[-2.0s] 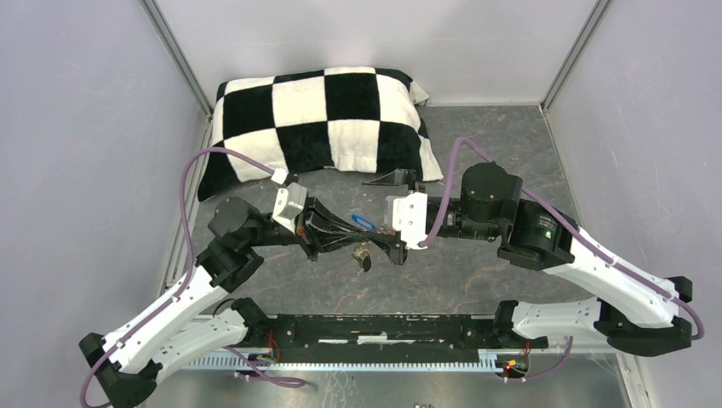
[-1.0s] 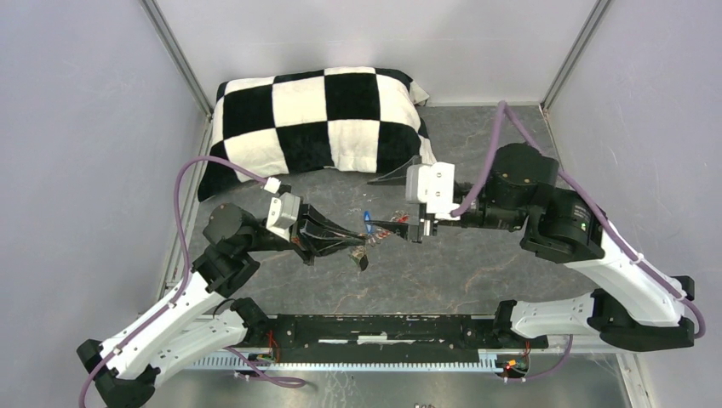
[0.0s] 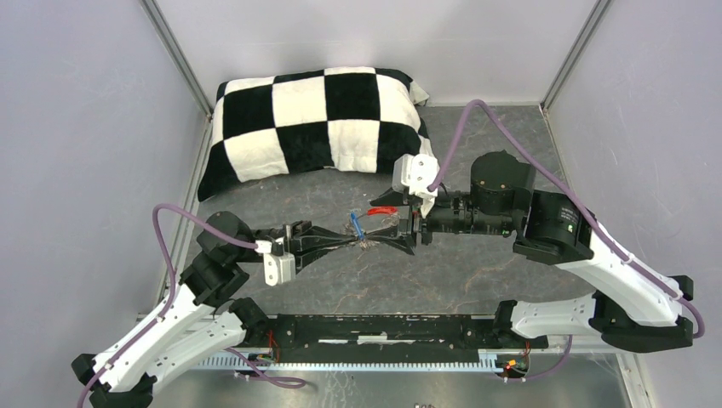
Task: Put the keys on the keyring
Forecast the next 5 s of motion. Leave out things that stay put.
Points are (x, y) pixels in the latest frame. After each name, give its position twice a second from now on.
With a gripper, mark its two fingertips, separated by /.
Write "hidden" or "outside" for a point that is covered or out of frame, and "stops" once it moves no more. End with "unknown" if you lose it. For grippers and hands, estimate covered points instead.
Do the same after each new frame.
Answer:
metal keyring holder with red handle: (373, 223) (363, 220) (361, 224) (359, 228) (358, 228) (357, 228) (356, 229) stops
key with blue tag: (357, 227) (346, 234) (347, 236) (347, 237) (346, 240) (345, 242) (344, 245) (344, 246) stops
robot's right gripper: (366, 233)/(370, 204) (358, 235)/(362, 206) (343, 255)/(343, 226) (343, 253)/(343, 232) (344, 212)/(352, 192) (337, 237)/(346, 225) (348, 231)/(355, 225) (350, 239)/(355, 234) (350, 243)/(355, 238) (349, 246)/(354, 241) (346, 246)/(347, 245)

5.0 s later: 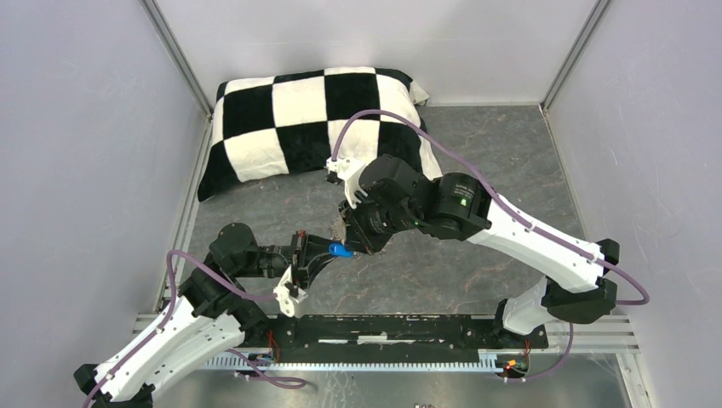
metal keyring holder with red handle: (352, 232) (351, 234) (351, 234) (359, 228) (366, 206) (371, 186) (369, 184) (367, 187) stops
key with blue tag: (342, 250) (353, 260) (349, 258) (350, 250) (351, 233) (354, 212) (349, 211) (345, 216) (346, 218) (344, 223) (340, 221)
robot's left gripper: (349, 246)/(349, 246) (349, 245)/(349, 245) (349, 243)/(349, 243) (351, 237)/(351, 237) (354, 219)/(354, 219) (355, 200)/(355, 200) (351, 201)/(351, 201) (352, 204)/(352, 204) stops
robot's right gripper: (346, 246)/(347, 246) (342, 251)/(342, 251) (336, 252)/(338, 249) (340, 220)/(346, 210) (379, 238)/(392, 195) (371, 223)/(373, 211) (359, 227)/(359, 227) (345, 225)/(345, 225) (337, 219)/(337, 217) (364, 209)/(366, 199) (350, 220)/(350, 220)

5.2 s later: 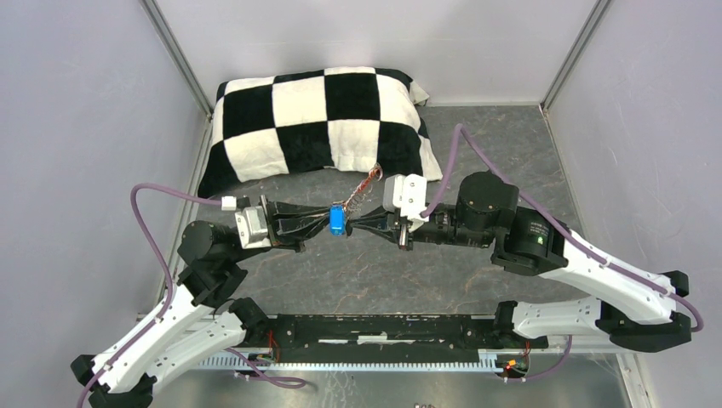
robot's right gripper: (350, 222)/(350, 222) (333, 230)/(333, 230) (330, 217)/(330, 217) (323, 221)/(323, 219) (318, 236)/(322, 219) (322, 245)/(323, 221) (355, 256)/(346, 203) (335, 255)/(327, 221) (330, 240)/(328, 216) (330, 248)/(324, 222) (327, 232)/(326, 229)

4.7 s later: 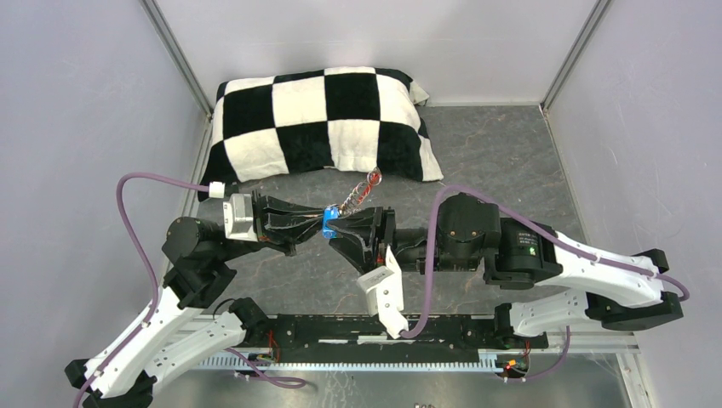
metal keyring holder with red handle: (360, 192) (362, 196) (364, 206) (361, 212) (354, 202) (348, 191) (346, 202) (351, 224) hidden hidden hidden
key with blue tag: (329, 221) (328, 218) (325, 220) (324, 219) (314, 210) (310, 200) (311, 209) (312, 228) hidden hidden hidden
black key with green tag: (342, 233) hidden hidden hidden (338, 238) (331, 235) (334, 238) (329, 257) (330, 264) stops
robot's left gripper: (343, 210)/(343, 210) (344, 213)/(344, 213) (345, 224)/(345, 224) (344, 228)/(344, 228) (341, 219)/(341, 219) (335, 208)/(335, 208) (334, 217)/(334, 217) (336, 242)/(336, 242) (338, 248)/(338, 248) stops
robot's right gripper: (329, 241)/(325, 225) (323, 225)/(323, 225) (317, 227)/(317, 227) (307, 234)/(306, 207) (335, 219)/(338, 187) (331, 238)/(336, 198) (324, 228)/(331, 189) (315, 239)/(314, 228) (328, 251)/(326, 236) stops

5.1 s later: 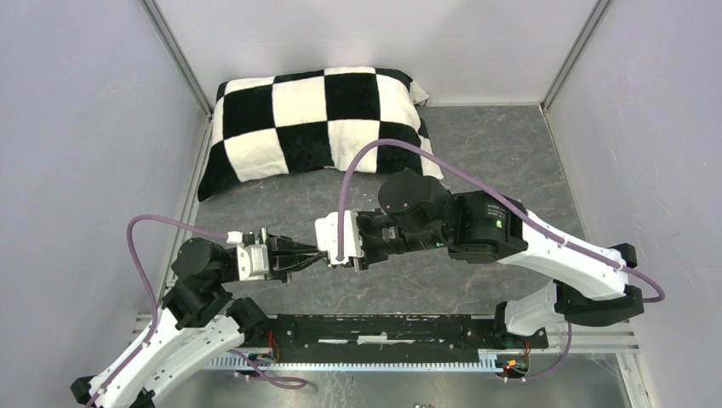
black key with green tag: (331, 264) hidden hidden hidden (317, 283) (314, 287) (314, 291) (311, 295) (307, 294) stops
robot's left gripper: (338, 248)/(338, 248) (339, 248)/(339, 248) (338, 247)/(338, 247) (320, 250)/(322, 266) (327, 254)/(328, 266) (330, 267)/(329, 271) (327, 270)/(327, 274) (325, 276)/(325, 276) (321, 272)/(321, 272) (321, 258)/(321, 274) (329, 266)/(329, 270)
robot's right gripper: (334, 248)/(332, 236) (338, 245)/(337, 240) (336, 243)/(336, 243) (340, 249)/(340, 249) (334, 267)/(334, 267) (330, 269)/(330, 269) (330, 273)/(330, 273) (328, 278)/(328, 278) (327, 269)/(327, 269) stops

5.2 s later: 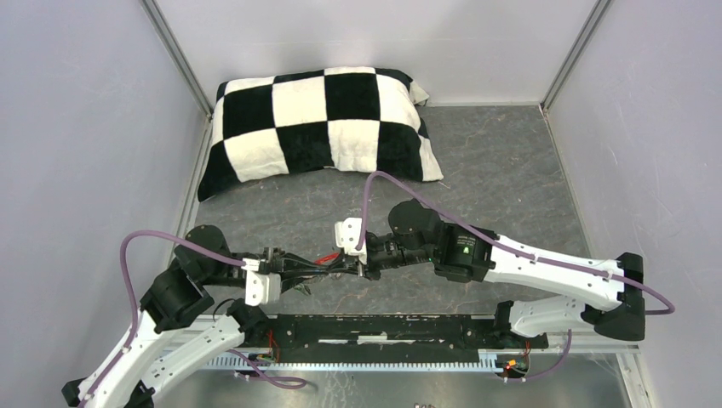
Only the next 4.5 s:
metal keyring holder with red handle: (324, 265) (325, 254) (324, 257) (321, 263) (322, 268) (322, 272) (322, 274) (321, 276) (318, 281) (319, 266)
black key with green tag: (302, 289) (305, 285) (302, 282) (305, 281) (306, 289) (304, 295) (302, 296) (299, 296) (294, 301) (294, 286)
robot's left gripper: (330, 270)/(330, 271) (329, 265)/(328, 274) (323, 252)/(323, 256) (328, 259)/(328, 276) (328, 271)/(327, 278) (321, 272)/(321, 278) (324, 272)/(324, 278) (324, 276)/(324, 276) (324, 265)/(322, 283) (324, 258)/(323, 274)

